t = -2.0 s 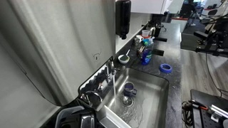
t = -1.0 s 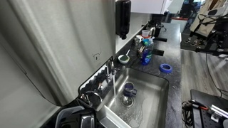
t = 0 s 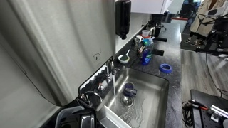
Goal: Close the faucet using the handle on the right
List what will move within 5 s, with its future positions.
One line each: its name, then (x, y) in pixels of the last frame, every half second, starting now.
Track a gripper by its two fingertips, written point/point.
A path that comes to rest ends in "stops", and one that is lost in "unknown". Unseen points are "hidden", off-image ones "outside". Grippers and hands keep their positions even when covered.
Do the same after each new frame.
gripper: (206, 50)/(214, 55) (199, 51)/(212, 58) (183, 56)/(196, 64) (166, 64)/(179, 72) (158, 66)/(170, 74) (158, 66)/(169, 74) (154, 69)/(163, 77) (142, 71)/(149, 78) (133, 71)/(138, 78) (128, 71)/(132, 78) (126, 71)/(130, 78)

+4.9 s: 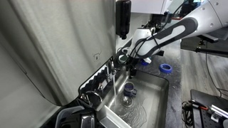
gripper: (127, 71)/(130, 78) (125, 69)/(129, 77) (124, 68)/(128, 76) (123, 68)/(127, 76) (123, 67)/(126, 75) (124, 66)/(127, 74) (124, 65)/(127, 73) (123, 64)/(126, 72) stops

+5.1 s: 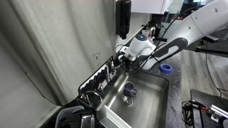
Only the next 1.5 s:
gripper: (122, 63)/(126, 72) (128, 64)/(131, 73) (141, 68)/(145, 78) (157, 64)/(163, 74)

